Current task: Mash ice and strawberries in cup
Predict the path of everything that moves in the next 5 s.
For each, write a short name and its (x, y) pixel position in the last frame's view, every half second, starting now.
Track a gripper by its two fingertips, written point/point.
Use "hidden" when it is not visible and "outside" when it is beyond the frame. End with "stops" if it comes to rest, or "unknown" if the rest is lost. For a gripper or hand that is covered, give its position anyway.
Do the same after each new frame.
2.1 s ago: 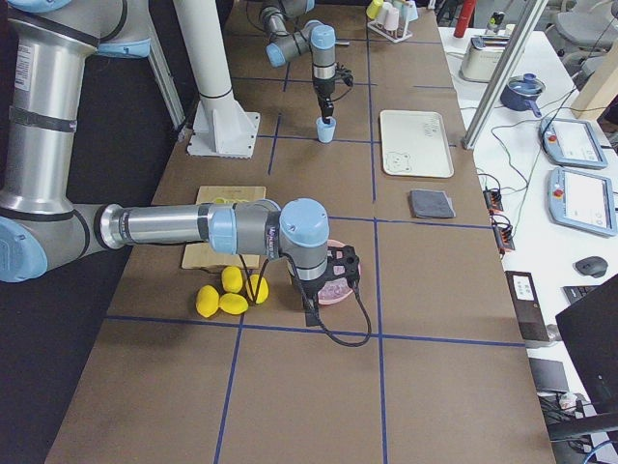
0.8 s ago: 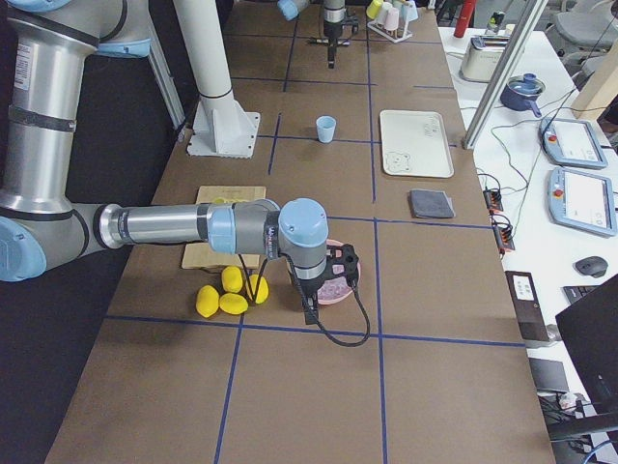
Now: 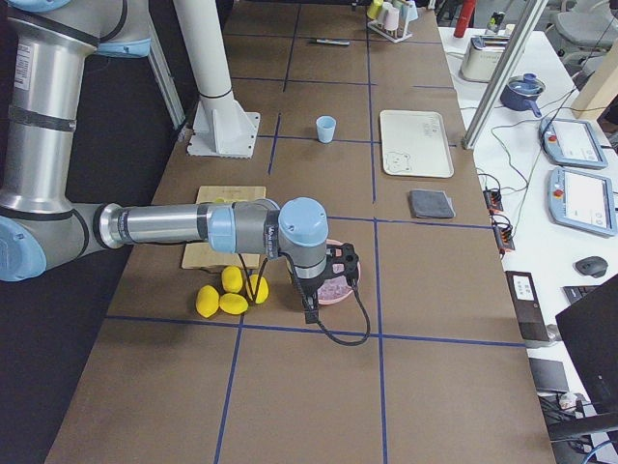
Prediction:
metal muddler with black tip: (329, 42) (329, 42) (329, 42) (329, 42) (329, 42) (329, 42) (329, 42) (331, 42) (333, 42) (343, 39) (350, 45)
robot's left gripper: (360, 0)/(354, 7) (354, 0)/(351, 7) (353, 17)/(350, 24) (347, 30)/(344, 38) (344, 37)/(341, 45) (342, 41)/(339, 49) (341, 43)/(339, 49) (342, 46)/(341, 49) (345, 45)/(344, 48) (356, 41)/(354, 43) (370, 37)/(367, 39)

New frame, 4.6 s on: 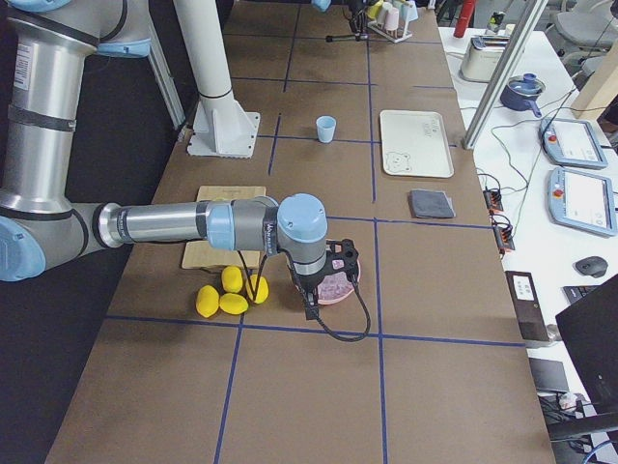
metal muddler with black tip: (347, 38) (352, 47) (357, 57) (358, 68) (341, 83) (333, 88) (331, 94) (330, 100) stops
robot's left gripper: (360, 40)/(358, 42) (374, 36)/(370, 37) (374, 45)/(369, 46) (372, 59)/(366, 60) (348, 71)/(341, 72) (340, 74)/(333, 74) (340, 83)/(333, 84) (336, 89)/(330, 89) (334, 92)/(327, 93) (333, 93)/(326, 94) (340, 85)/(333, 86)

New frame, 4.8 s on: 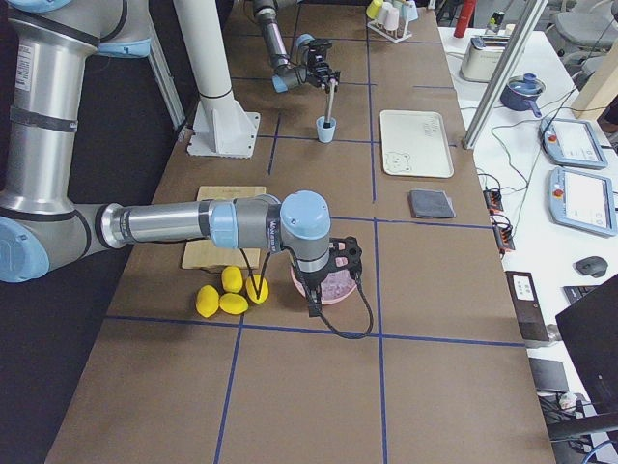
metal muddler with black tip: (329, 106) (331, 93) (333, 80) (337, 71) (343, 66) (353, 57) (352, 38) (346, 26) (338, 25) (335, 27) (336, 32)
robot's left gripper: (337, 90)/(330, 91) (343, 80)/(336, 81) (344, 69)/(337, 71) (346, 63)/(340, 66) (357, 60)/(352, 64) (370, 53)/(366, 58) (370, 32)/(367, 36) (360, 22)/(358, 26) (350, 25)/(349, 28) (347, 28)/(346, 31) (348, 35)/(348, 38)

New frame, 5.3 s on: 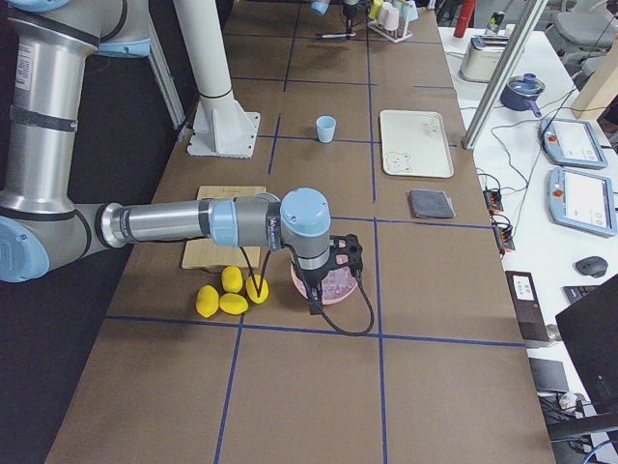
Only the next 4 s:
robot's left gripper: (347, 37)/(347, 40) (347, 41)/(346, 44) (347, 36)/(346, 45) (348, 29)/(346, 37) outside/(353, 1) outside outside outside outside

